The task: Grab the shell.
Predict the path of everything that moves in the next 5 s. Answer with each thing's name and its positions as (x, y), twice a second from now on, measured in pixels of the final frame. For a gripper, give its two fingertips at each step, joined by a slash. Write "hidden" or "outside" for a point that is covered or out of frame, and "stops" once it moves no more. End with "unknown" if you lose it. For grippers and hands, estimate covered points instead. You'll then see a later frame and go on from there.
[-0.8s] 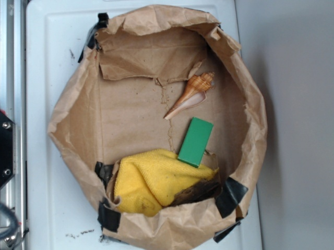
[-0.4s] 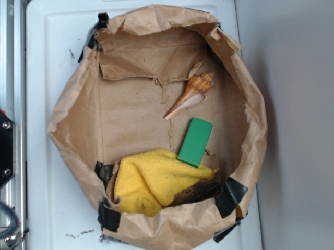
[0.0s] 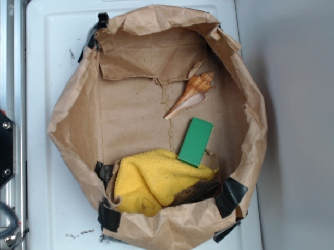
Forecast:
black robot gripper: outside outside (135, 83)/(180, 81) (139, 83)/(184, 81) (145, 83)/(187, 75) (152, 83)/(189, 68) (169, 83)/(204, 64) (191, 84)/(225, 63) (197, 90)/(228, 73) (199, 96)/(224, 82) (198, 103)/(217, 91)

